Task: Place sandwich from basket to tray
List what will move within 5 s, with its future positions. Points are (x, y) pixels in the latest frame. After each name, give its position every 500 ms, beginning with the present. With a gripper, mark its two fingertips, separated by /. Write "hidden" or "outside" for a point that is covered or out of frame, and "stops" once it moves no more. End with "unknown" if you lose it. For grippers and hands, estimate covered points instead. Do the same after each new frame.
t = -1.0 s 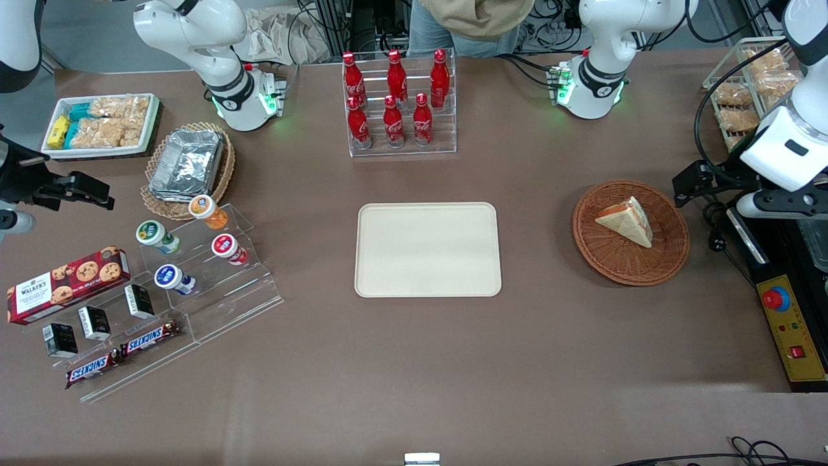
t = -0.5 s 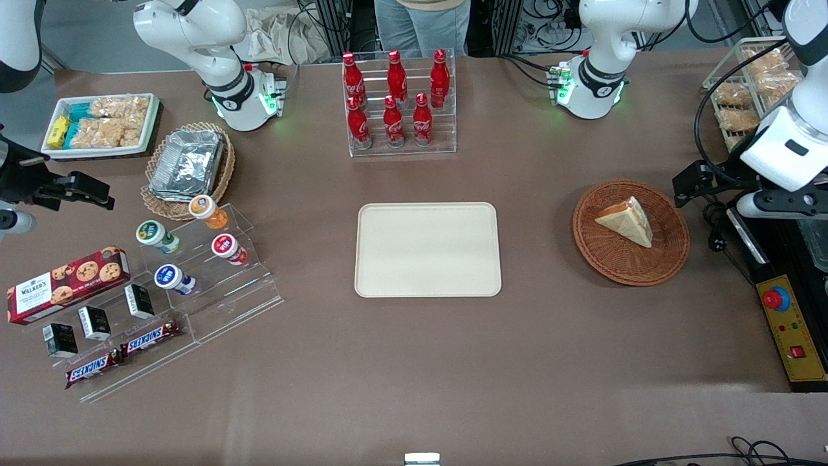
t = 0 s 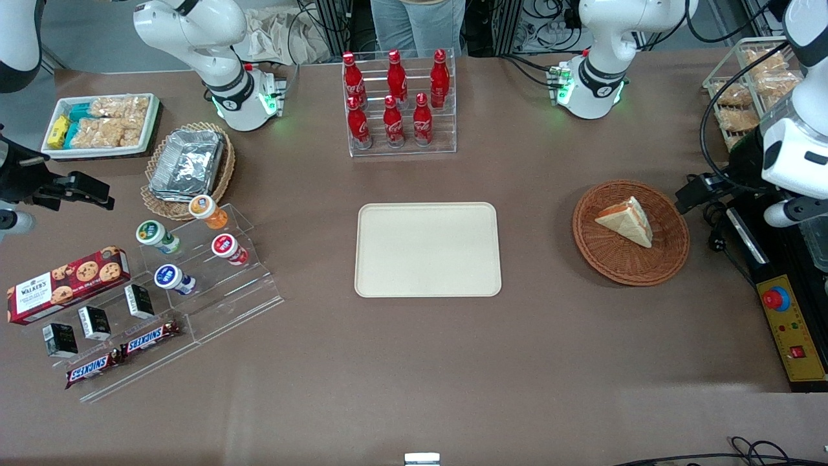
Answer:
triangular sandwich: (627, 221) (627, 221) (627, 221) (627, 221) (627, 221) (628, 221) (643, 217) (648, 213) (594, 217) (516, 232) (486, 245)
gripper: (680, 210)/(727, 194) (668, 209)/(696, 178) (642, 215)/(661, 183) (629, 219)/(644, 189) (629, 224)/(640, 195) (618, 233)/(628, 211) (624, 232)/(629, 220) (651, 200)/(660, 194) (582, 198)/(594, 196) (512, 214)/(522, 214) (476, 231)/(485, 230)

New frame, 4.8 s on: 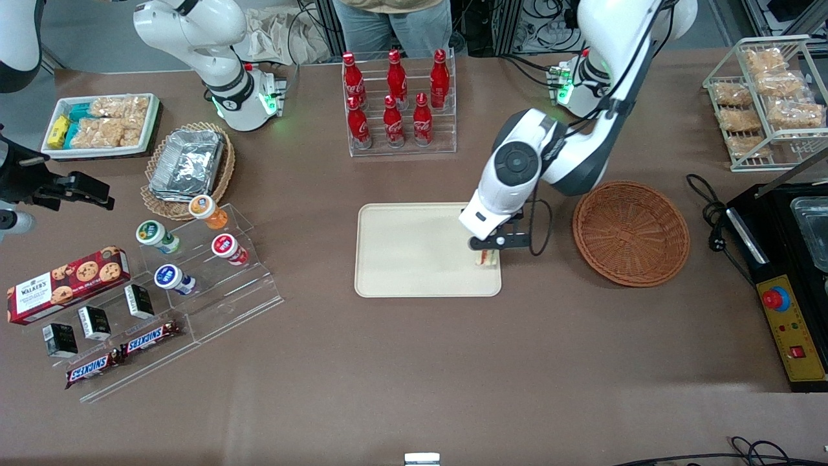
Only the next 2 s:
gripper: (482, 225)/(491, 225) (477, 240)/(486, 239) (468, 240)/(496, 239) (484, 249)/(524, 243) (567, 264)/(613, 256)

